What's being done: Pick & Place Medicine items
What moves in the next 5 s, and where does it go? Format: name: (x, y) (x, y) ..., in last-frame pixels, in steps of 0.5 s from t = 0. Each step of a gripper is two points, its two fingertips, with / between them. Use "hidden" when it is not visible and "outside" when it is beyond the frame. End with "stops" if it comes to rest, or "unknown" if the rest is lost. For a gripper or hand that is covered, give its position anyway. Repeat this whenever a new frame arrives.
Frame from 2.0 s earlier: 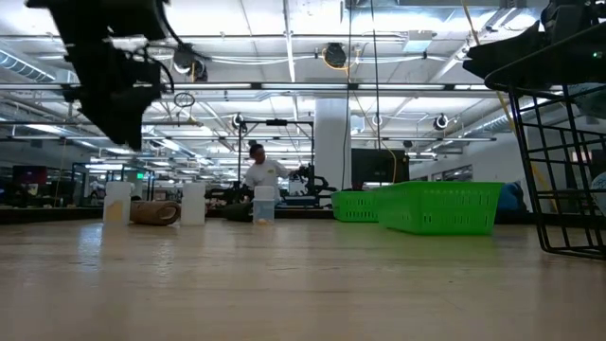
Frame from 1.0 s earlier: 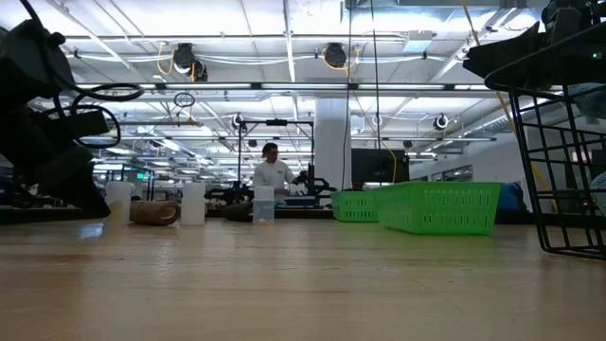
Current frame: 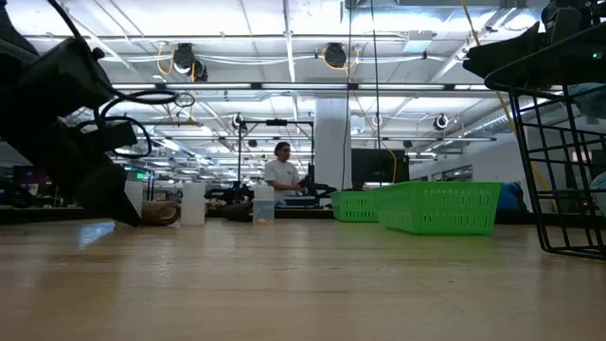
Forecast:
white bottle with yellow contents: (129, 203) (134, 203) (186, 123) (249, 107) (300, 112) (308, 115) (307, 115) (307, 115) (318, 108) (376, 141) (397, 173)
robot's left gripper: (132, 216)/(140, 222) (137, 219)/(143, 222) (195, 143)/(199, 137) (260, 123)/(264, 117) (313, 128)/(317, 124) (318, 131)/(321, 127) (313, 137)/(316, 133) (315, 135)/(318, 131) (307, 118)/(311, 110) (288, 82)/(288, 72) (289, 98)/(292, 88)
robot's right gripper: (467, 71)/(465, 79) (467, 71)/(465, 80) (470, 50)/(466, 70) (472, 42)/(470, 63) (427, 38)/(429, 55) (323, 68)/(326, 83) (304, 96)/(307, 109) (304, 99)/(306, 106) (312, 92)/(313, 97) (369, 119)/(373, 121) (393, 158)/(396, 161)

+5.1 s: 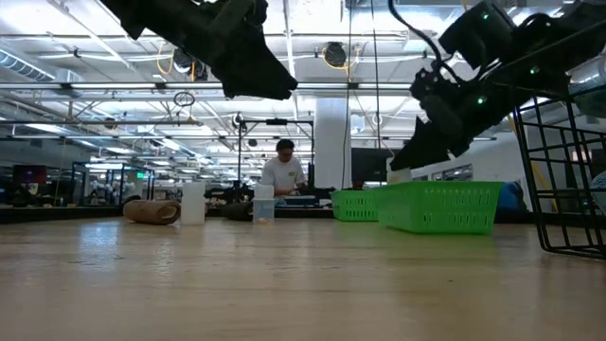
tan bandage roll: (152, 212) (152, 212) (152, 212) (152, 212) (152, 212) (153, 212) (156, 211) (165, 212) (170, 212) hidden (181, 212)
robot's left gripper: (291, 95)/(294, 84) (291, 95)/(294, 84) (287, 101)/(290, 91) (233, 128)/(238, 123) (165, 189)/(175, 184) (184, 194)/(195, 191) (199, 212)/(210, 213) (206, 221)/(209, 217) (199, 225)/(195, 220) (200, 219)/(196, 223) (204, 215)/(201, 218)
robot's right gripper: (394, 165)/(398, 167) (394, 185)/(398, 185) (390, 175)/(399, 177) (396, 101)/(402, 111) stops

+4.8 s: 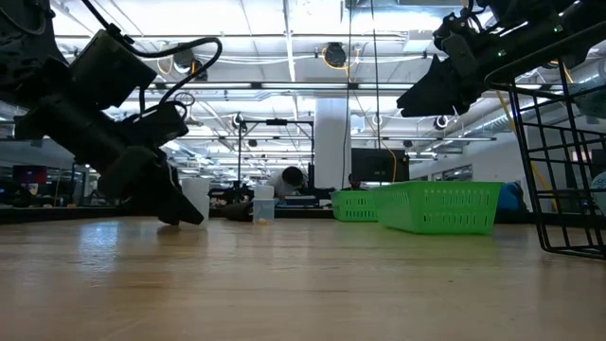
white plastic bottle: (195, 204) (209, 193) (244, 166) (259, 158) (262, 172) (273, 163) (275, 161) (313, 129) (389, 149) (438, 170) hidden
robot's left gripper: (203, 216)/(200, 219) (203, 216)/(202, 217) (248, 180)/(249, 180) (263, 165)/(263, 165) (270, 186)/(269, 186) (280, 174)/(279, 172) (280, 174)/(279, 172) (285, 166)/(285, 160) (292, 154)/(293, 146) (295, 149)/(296, 142) (295, 149)/(296, 142)
robot's right gripper: (398, 101)/(404, 110) (398, 101)/(404, 110) (365, 67)/(371, 81) (293, 92)/(296, 106) (265, 132)/(269, 144) (273, 149)/(278, 156) (273, 149)/(275, 153) (307, 114)/(308, 120) (399, 120)/(399, 125) (426, 159)/(428, 162) (415, 172)/(416, 174)

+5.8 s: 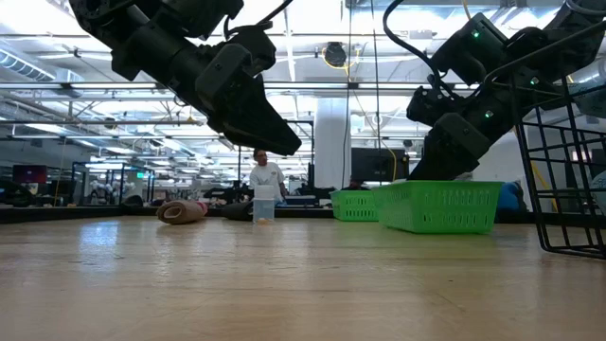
clear bottle with orange pills: (263, 206) (263, 206) (263, 206) (263, 206) (263, 206) (263, 206) (263, 206) (265, 206) (272, 205) (274, 182) (272, 145)
robot's left gripper: (295, 150)/(296, 142) (295, 150)/(296, 142) (281, 125)/(282, 116) (220, 113)/(224, 102) (212, 163)/(218, 156) (242, 190)/(253, 189) (259, 220)/(281, 223) (262, 229)/(279, 235) (269, 235)/(279, 238) (291, 182)/(295, 176) (286, 166)/(289, 160)
robot's right gripper: (403, 191)/(404, 193) (402, 182)/(402, 185) (396, 135)/(397, 143) (400, 83)/(399, 95) (398, 84)/(397, 95) (397, 83)/(396, 94) (397, 84)/(396, 94) (398, 84)/(396, 94) (397, 84)/(396, 94) (385, 74)/(385, 86) (331, 78)/(335, 91)

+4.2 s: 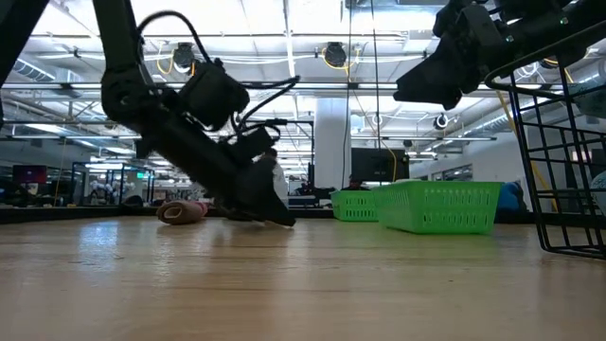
clear bottle with orange pills: (276, 205) (273, 167) (271, 145) (270, 144) (269, 144) (268, 146) (276, 130) (332, 113) (411, 137) (432, 171) hidden
robot's left gripper: (279, 232)/(286, 231) (288, 163)/(291, 157) (285, 167)/(287, 162) (285, 165)/(287, 159) (283, 168)/(285, 163) (282, 169)/(285, 163) (283, 165)/(285, 158) (281, 97)/(282, 82) stops
robot's right gripper: (397, 82)/(396, 93) (365, 70)/(366, 83) (310, 77)/(314, 93) (271, 120)/(277, 135) (267, 126)/(273, 139) (268, 127)/(273, 139) (270, 127)/(273, 134) (336, 102)/(337, 107) (418, 117)/(419, 121) (430, 151)/(431, 153) (426, 174)/(427, 175)

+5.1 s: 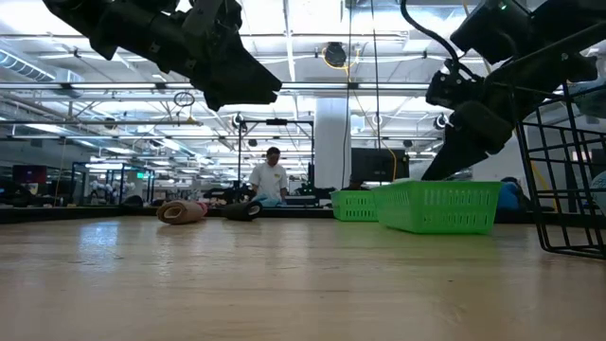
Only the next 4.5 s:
tan bandage roll: (181, 212) (181, 212) (181, 212) (180, 212) (186, 212) (214, 198) (274, 124) (310, 81) stops
robot's left gripper: (277, 97)/(279, 84) (277, 97)/(279, 85) (267, 110)/(269, 101) (190, 176)/(205, 173) (165, 222)/(195, 226) (208, 222)/(225, 217) (306, 111)/(311, 92) (309, 97)/(314, 78) stops
robot's right gripper: (426, 177)/(427, 178) (426, 182)/(428, 182) (417, 113)/(420, 124) (417, 96)/(419, 108) (411, 105)/(415, 115) (406, 100)/(410, 111) (376, 86)/(382, 101) (337, 58)/(343, 82) (317, 51)/(323, 79) (319, 70)/(322, 82)

